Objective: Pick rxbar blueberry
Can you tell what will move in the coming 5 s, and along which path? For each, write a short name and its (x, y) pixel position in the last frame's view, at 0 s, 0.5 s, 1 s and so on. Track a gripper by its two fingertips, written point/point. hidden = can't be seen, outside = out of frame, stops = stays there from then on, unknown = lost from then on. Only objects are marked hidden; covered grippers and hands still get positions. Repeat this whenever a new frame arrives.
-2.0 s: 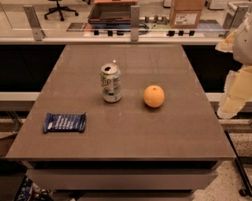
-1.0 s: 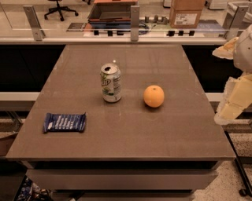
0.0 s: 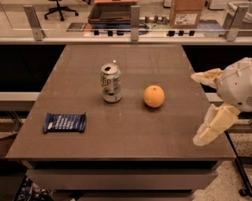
gripper: (192, 77)/(196, 142) (179, 86)/(183, 147) (166, 96)/(169, 152) (156, 100)/(159, 151) (148, 99)/(151, 149) (144, 97)/(148, 151) (139, 99)/(142, 153) (130, 100)/(133, 152) (121, 98)/(123, 147) (112, 97)/(113, 143) (106, 98)/(102, 140)

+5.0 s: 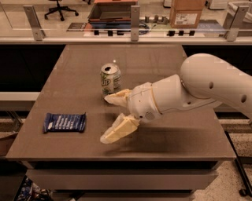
gripper: (106, 98)/(102, 140) (101, 97)/(96, 141) (100, 94)/(93, 144) (94, 98)/(89, 141) (93, 99)/(89, 140) (93, 93)/(88, 145) (94, 90)/(89, 148) (90, 90)/(86, 146) (86, 91)/(81, 147) (82, 96)/(76, 146) (77, 109)/(72, 144)

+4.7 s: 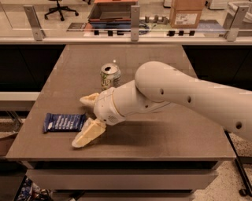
blue snack bar: (65, 123) (63, 125) (61, 124) (59, 121) (57, 119) (55, 115) (52, 111) (52, 105) (51, 97) (49, 89) (49, 78)
gripper: (81, 100)/(74, 144) (75, 114)/(71, 144) (73, 119)/(70, 139) (72, 120)/(71, 131) (71, 121)/(71, 123) (64, 111)/(64, 114) (57, 102)/(57, 104) (52, 92)/(53, 94) (50, 82)/(51, 85) (49, 73)/(49, 76) (49, 59)/(50, 62)

